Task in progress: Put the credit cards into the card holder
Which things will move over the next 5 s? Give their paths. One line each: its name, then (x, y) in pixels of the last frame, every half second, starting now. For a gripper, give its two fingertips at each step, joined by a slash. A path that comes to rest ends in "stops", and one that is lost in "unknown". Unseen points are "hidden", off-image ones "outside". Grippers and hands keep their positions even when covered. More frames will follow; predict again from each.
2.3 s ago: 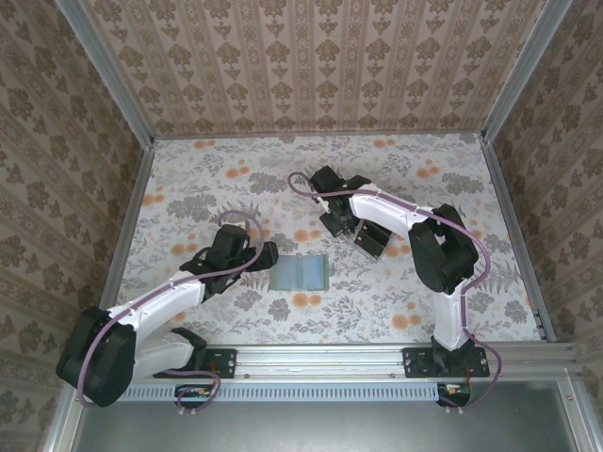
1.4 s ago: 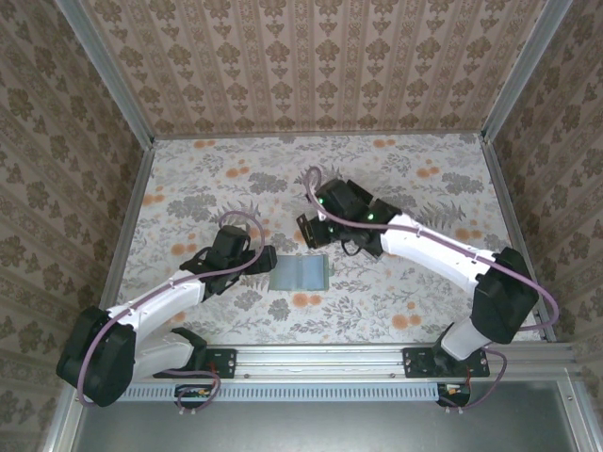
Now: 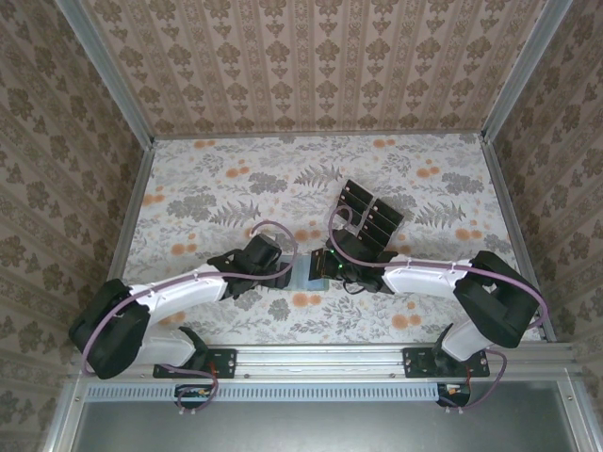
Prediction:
black credit card: (317, 265) (316, 266) (314, 257) (307, 257) (304, 261) (302, 265) (302, 269) (302, 272) (302, 274) (296, 273) (292, 273)
robot's left gripper: (251, 263)/(283, 270) (247, 265)/(279, 271) (242, 268)/(274, 273) stops
robot's right gripper: (322, 264)/(322, 264) (323, 265)/(323, 265) (320, 257)/(320, 257) (313, 257)/(313, 257) (310, 261)/(310, 261) (309, 265)/(309, 265) (310, 270)/(310, 270) (310, 274)/(310, 274) (309, 275)/(309, 275) (303, 274)/(303, 274) (294, 271)/(304, 273)

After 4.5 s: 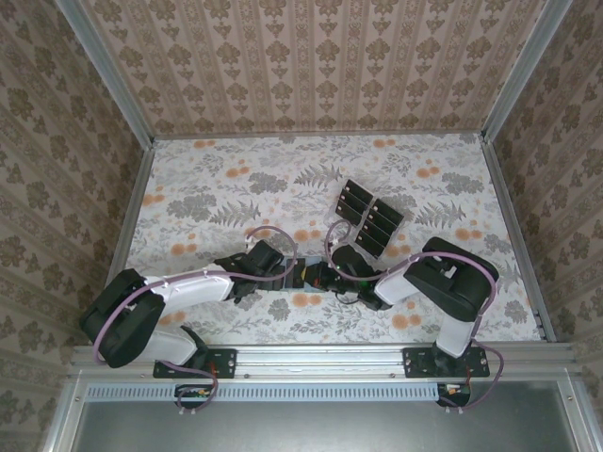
black credit card: (296, 273) (292, 273) (291, 273) (291, 273) (290, 273) (287, 274) (285, 274) stops
robot's left gripper: (243, 269)/(275, 273) (240, 269)/(272, 272) (229, 267)/(262, 269) (224, 275)/(257, 275) (226, 276)/(259, 276) (228, 276)/(261, 276) (223, 274)/(256, 273) (224, 277)/(257, 276) (228, 277)/(261, 275) (228, 277)/(261, 275) (217, 275)/(251, 272)
robot's right gripper: (303, 274)/(303, 274) (294, 271)/(304, 273) (301, 267)/(304, 267) (305, 273)/(306, 273) (298, 272)/(298, 272) (288, 271)/(288, 271) (291, 268)/(291, 268) (296, 272)/(296, 272) (294, 273)/(294, 273) (293, 273)/(293, 273) (291, 266)/(293, 266)

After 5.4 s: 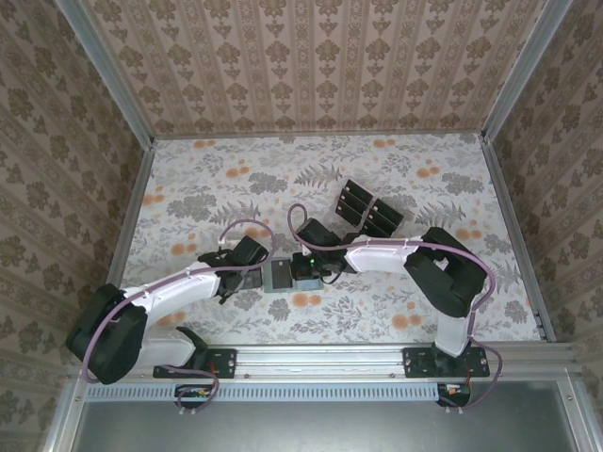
robot's left gripper: (215, 276)/(249, 273) (216, 276)/(249, 274) (217, 275)/(251, 272) (218, 275)/(251, 272) (220, 273)/(254, 270) (229, 268)/(263, 266) (232, 268)/(265, 266) (243, 267)/(276, 268) (248, 268)/(281, 271) (252, 270)/(284, 275) (261, 271)/(292, 279)
robot's right gripper: (294, 273)/(295, 273) (293, 277)/(294, 277) (289, 278)/(289, 278) (286, 279)/(286, 279) (289, 264)/(300, 262) (300, 268)/(312, 265) (299, 268)/(312, 265) (295, 266)/(307, 265) (294, 267)/(304, 267) stops

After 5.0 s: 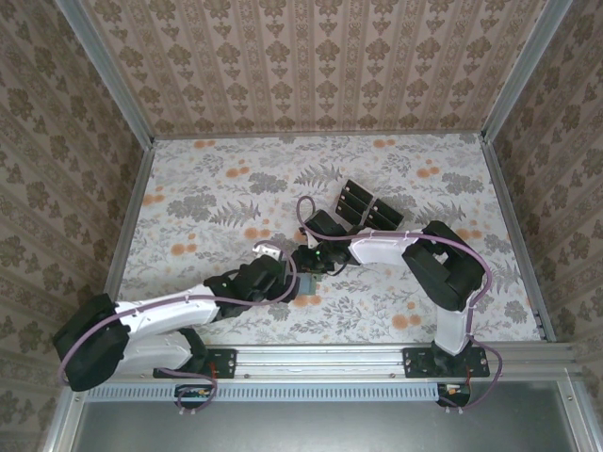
robot's left gripper: (261, 271)/(292, 279) (255, 274)/(286, 282) (251, 275)/(283, 282) (250, 276)/(283, 282) (250, 276)/(283, 282) (243, 269)/(277, 272) (230, 264)/(265, 264) (226, 268)/(261, 266) (229, 274)/(263, 273) (232, 273)/(266, 273) (236, 274)/(269, 275)
robot's right gripper: (292, 269)/(301, 269) (292, 268)/(301, 269) (291, 266)/(304, 267) (293, 269)/(305, 271) (291, 269)/(303, 271) (280, 262)/(292, 264) (263, 260)/(275, 261) (282, 261)/(297, 260) (309, 276)/(325, 272) (330, 276)/(330, 276) (326, 269)/(335, 266)

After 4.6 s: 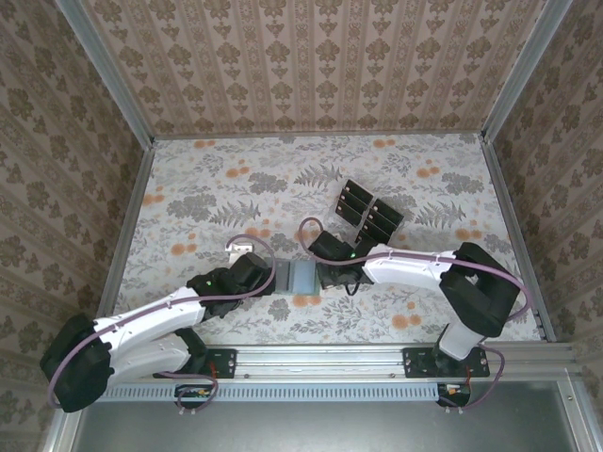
black credit card: (369, 245) hidden hidden hidden (369, 245) (369, 245) hidden hidden hidden (366, 245) (350, 249)
robot's right gripper: (331, 272)/(331, 272) (326, 266)/(338, 262) (357, 237)/(369, 233) (368, 239)/(379, 234) (368, 242)/(377, 237) (371, 242)/(375, 240) (364, 245)/(370, 243) (361, 246)/(371, 242) (363, 248)/(370, 245) (366, 247)/(369, 245) (364, 242)/(364, 242)

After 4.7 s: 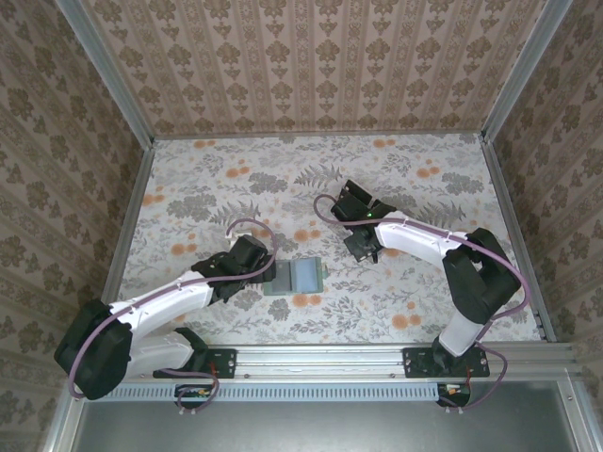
black credit card: (366, 245) (340, 251) (315, 258) (309, 263) (307, 268) (305, 273) (305, 272) (302, 269) stops
robot's left gripper: (233, 264)/(267, 262) (233, 264)/(267, 262) (233, 265)/(266, 263) (234, 268)/(267, 268) (239, 268)/(273, 269) (241, 272)/(274, 274) stops
robot's right gripper: (366, 246)/(368, 245) (360, 237)/(360, 237) (323, 252)/(323, 252) (304, 268)/(304, 268) (310, 275)/(310, 275) (311, 275)/(311, 275) (310, 275)/(310, 275) (308, 272)/(308, 272) stops

